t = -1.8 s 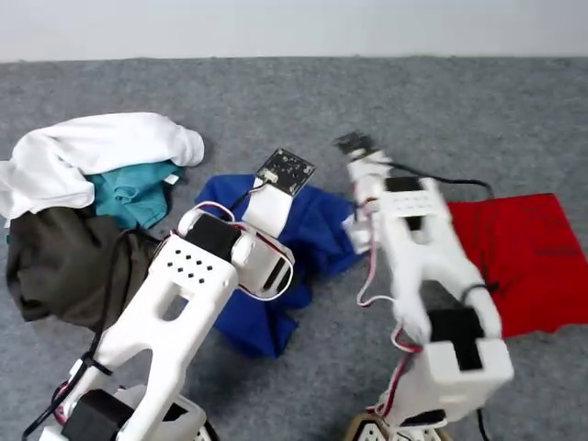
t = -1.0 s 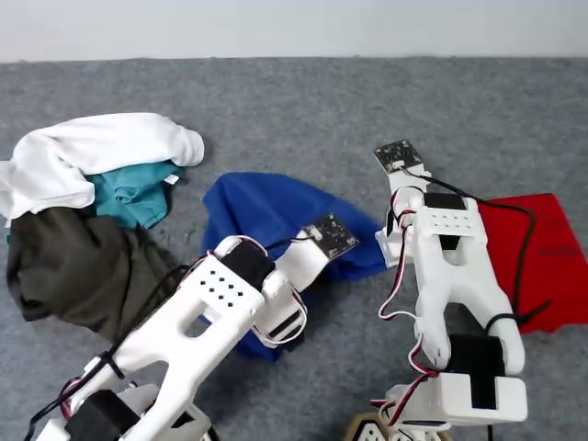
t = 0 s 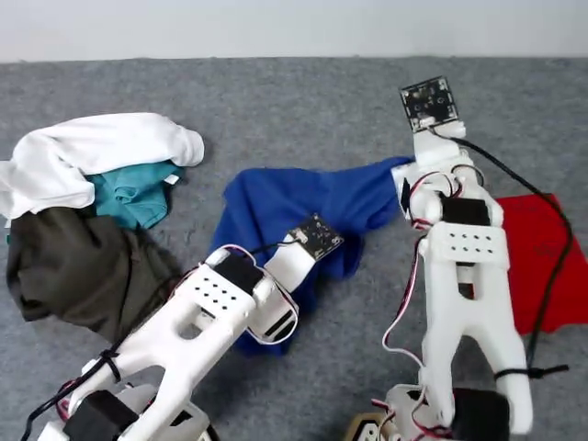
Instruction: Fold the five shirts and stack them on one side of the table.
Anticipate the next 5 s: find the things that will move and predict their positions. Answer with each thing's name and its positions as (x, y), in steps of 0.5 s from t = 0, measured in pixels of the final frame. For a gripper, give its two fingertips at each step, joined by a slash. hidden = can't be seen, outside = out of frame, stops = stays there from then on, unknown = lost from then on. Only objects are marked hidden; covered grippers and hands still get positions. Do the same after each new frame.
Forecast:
blue T-shirt: (294, 241) (298, 235) (300, 235) (301, 236) (300, 237) (300, 237) (300, 237) (300, 236) (300, 235) (306, 227) (308, 216)
left gripper: (248, 322)/(264, 331) (207, 308)/(221, 317) (176, 304)/(193, 312) (210, 322)/(228, 332) (246, 333)/(268, 349) (246, 324)/(269, 343) (245, 324)/(263, 340) (247, 334)/(258, 343) (249, 337)/(256, 343) (213, 260)/(220, 265) (173, 222)/(180, 226)
right gripper: (416, 167)/(424, 165) (416, 153)/(424, 152) (430, 142)/(437, 140) (434, 144)/(442, 143) (433, 149)/(440, 148) (433, 150)/(440, 149) (432, 151)/(440, 150) (432, 152)/(439, 151) (432, 152)/(439, 152) (432, 152)/(439, 152) (452, 136)/(460, 135)

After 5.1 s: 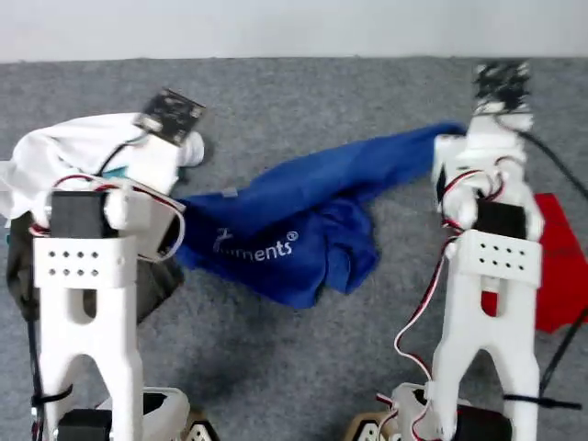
blue T-shirt: (308, 213) (397, 188) (403, 218) (393, 244) (391, 245) (392, 245) (393, 245) (386, 234) (381, 207) (373, 240) (365, 274)
left gripper: (165, 217)/(173, 220) (116, 163)/(123, 165) (184, 212)/(199, 219) (268, 229)/(292, 240) (317, 208)/(341, 220) (337, 216)/(353, 224) (358, 224)/(365, 229) (334, 150)/(342, 153) (267, 74)/(275, 77) (201, 108)/(210, 111) (135, 142)/(144, 144)
right gripper: (458, 131)/(465, 131) (522, 28)/(531, 29) (517, 84)/(526, 85) (485, 184)/(494, 185) (472, 205)/(480, 206) (477, 208)/(485, 209) (481, 211)/(490, 212) (481, 211)/(490, 212) (523, 152)/(532, 153) (548, 160)/(557, 162) (574, 168)/(582, 171)

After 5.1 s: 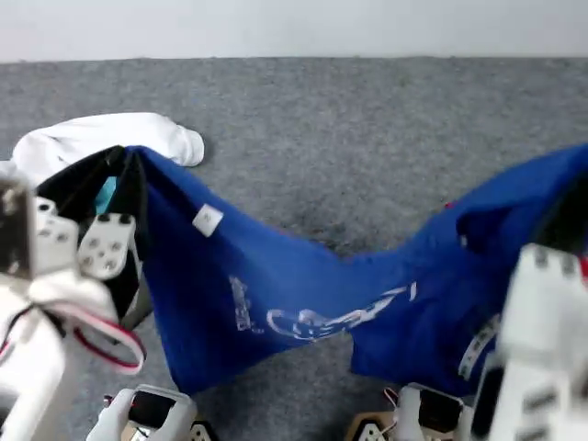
blue T-shirt: (363, 280) (345, 247) (328, 215) (315, 203) (312, 221) (311, 234) (311, 247) (311, 259) (308, 267) (311, 269) (312, 272)
left gripper: (121, 149)/(131, 151) (139, 123)/(148, 125) (157, 97)/(165, 98) (171, 98)/(179, 100) (178, 141)/(186, 144) (174, 190)/(182, 192) (174, 228)/(181, 231) (173, 266)/(180, 269) (154, 289)/(161, 292) (172, 310)/(180, 313) (156, 298)/(173, 302)
right gripper: (579, 170)/(586, 173) (525, 115)/(533, 117) (471, 60)/(478, 60) (432, 50)/(439, 49) (426, 97)/(433, 97) (446, 126)/(454, 126) (436, 196)/(444, 195) (426, 266)/(434, 265) (435, 293)/(442, 293) (433, 311)/(441, 311) (430, 320)/(448, 320)

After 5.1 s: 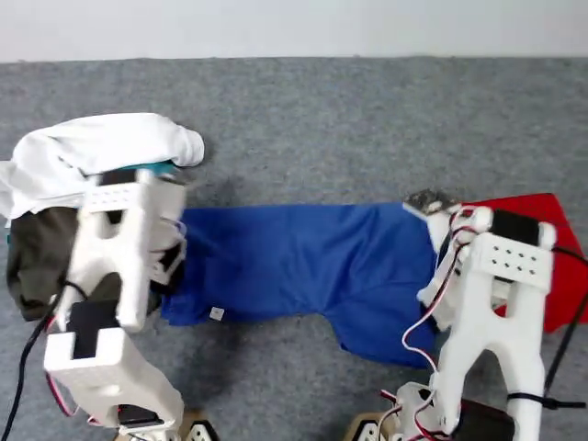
left gripper: (151, 294)/(169, 298) (140, 288)/(160, 292) (140, 288)/(160, 292) (140, 288)/(160, 292) (140, 288)/(160, 292) (169, 293)/(189, 300) (188, 296)/(207, 304) (191, 296)/(209, 305) stops
right gripper: (430, 322)/(450, 322) (442, 249)/(464, 249) (418, 230)/(437, 227) (422, 207)/(429, 206) (425, 228)/(442, 228) (433, 280)/(452, 281) (437, 314)/(456, 316) (434, 322)/(453, 323) (430, 326)/(448, 328) (424, 318)/(439, 319) (417, 310)/(430, 309)

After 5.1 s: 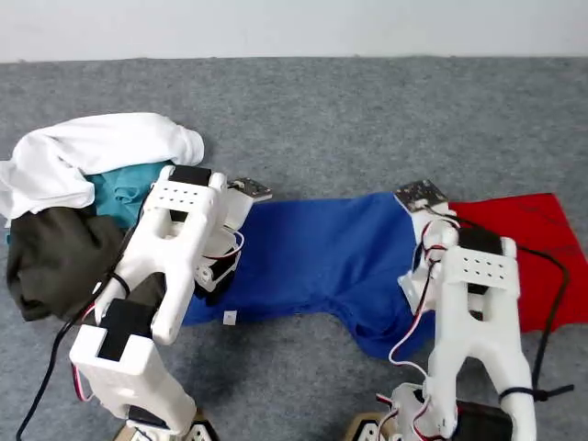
left gripper: (193, 297)/(211, 306) (194, 297)/(211, 306) (197, 303)/(210, 310) (205, 307)/(214, 312) (211, 304)/(219, 309) stops
right gripper: (415, 308)/(427, 307) (415, 278)/(425, 277) (417, 256)/(426, 256) (413, 282)/(425, 282) (385, 328)/(402, 324) (367, 307)/(376, 303) (366, 288)/(376, 285) (386, 300)/(399, 298) (407, 312)/(423, 311) (418, 320)/(435, 320) (403, 318)/(418, 316)

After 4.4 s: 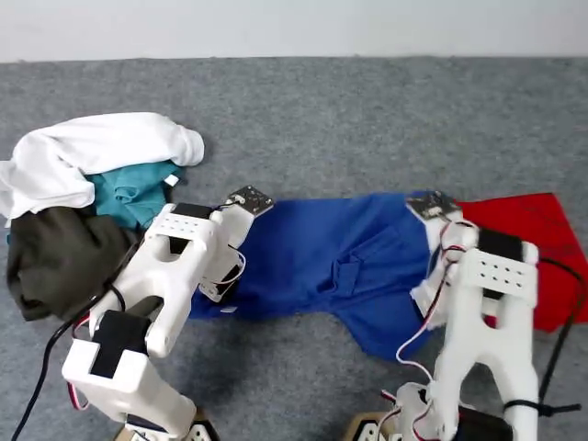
right gripper: (422, 321)/(440, 321) (407, 318)/(422, 317) (392, 316)/(405, 313) (378, 313)/(387, 310) (390, 323)/(404, 320) (387, 315)/(398, 313) (371, 301)/(380, 298) (383, 310)/(397, 307) (387, 319)/(402, 316) (388, 324)/(402, 320) (390, 324)/(404, 321)

